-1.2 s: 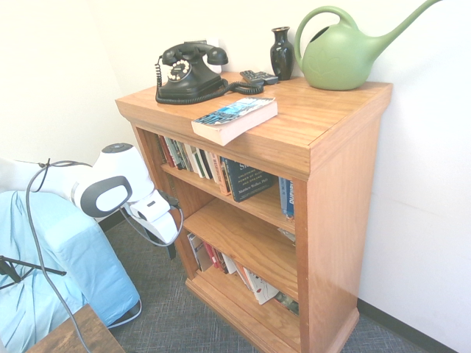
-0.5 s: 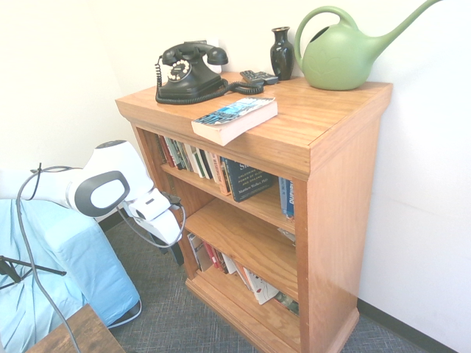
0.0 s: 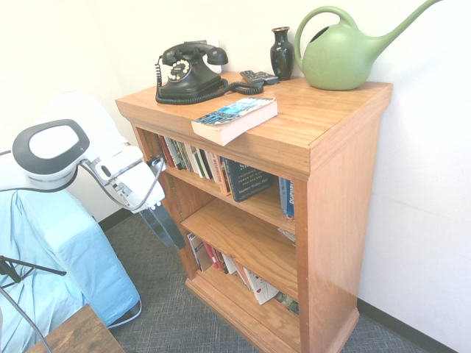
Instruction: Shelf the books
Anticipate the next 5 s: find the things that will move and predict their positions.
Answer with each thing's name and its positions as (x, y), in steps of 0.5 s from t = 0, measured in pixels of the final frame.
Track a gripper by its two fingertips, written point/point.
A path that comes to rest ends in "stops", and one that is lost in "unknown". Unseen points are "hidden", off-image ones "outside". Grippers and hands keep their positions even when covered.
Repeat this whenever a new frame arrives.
blue paperback book: (235, 119) (235, 119) (235, 119) (235, 119) (235, 119) (235, 119) (236, 118) (228, 117) (187, 125) (179, 143) (193, 169)
gripper: (189, 230)/(180, 232) (181, 174)/(182, 197) (188, 131)/(192, 160) (208, 112)/(212, 144) (217, 106)/(220, 139) (224, 108)/(226, 140) (226, 115)/(226, 132) (225, 119)/(225, 126) (182, 132)/(182, 137) (163, 197)/(163, 198) (178, 237)/(176, 236)

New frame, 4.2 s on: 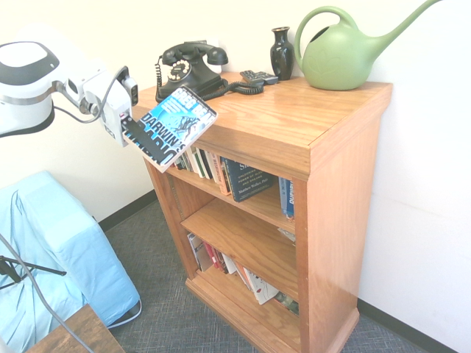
blue paperback book: (170, 128) (184, 154) (198, 179) (213, 205) (224, 200) (233, 196) (241, 197) (247, 190) (247, 183) stops
gripper: (166, 153)/(166, 155) (168, 227)/(167, 227) (189, 237)/(187, 236) (212, 227)/(209, 226) (226, 222)/(223, 222) (235, 214)/(232, 213) (244, 214)/(241, 214) (251, 205)/(248, 205) (251, 197)/(248, 197) (248, 196)/(245, 196) (247, 195)/(244, 195)

